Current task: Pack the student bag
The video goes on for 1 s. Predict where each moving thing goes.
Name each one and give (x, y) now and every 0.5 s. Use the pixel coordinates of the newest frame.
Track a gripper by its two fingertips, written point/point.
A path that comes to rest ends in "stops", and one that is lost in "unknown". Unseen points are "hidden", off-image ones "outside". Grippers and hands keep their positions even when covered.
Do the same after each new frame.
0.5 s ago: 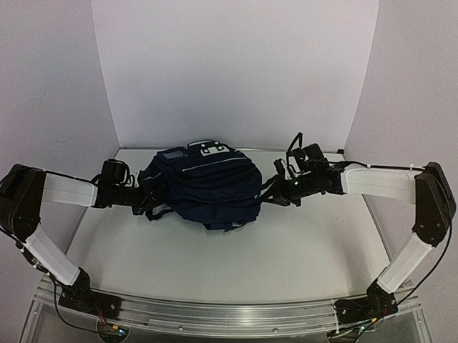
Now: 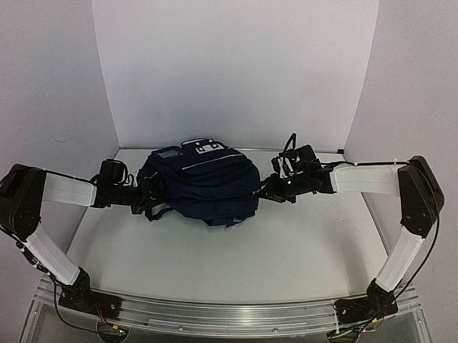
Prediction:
left gripper: (164, 189)/(163, 194) (141, 183)/(140, 204) (103, 172)/(111, 189)
right gripper: (257, 192)/(258, 195) (288, 173)/(293, 179) (333, 160)/(332, 176)

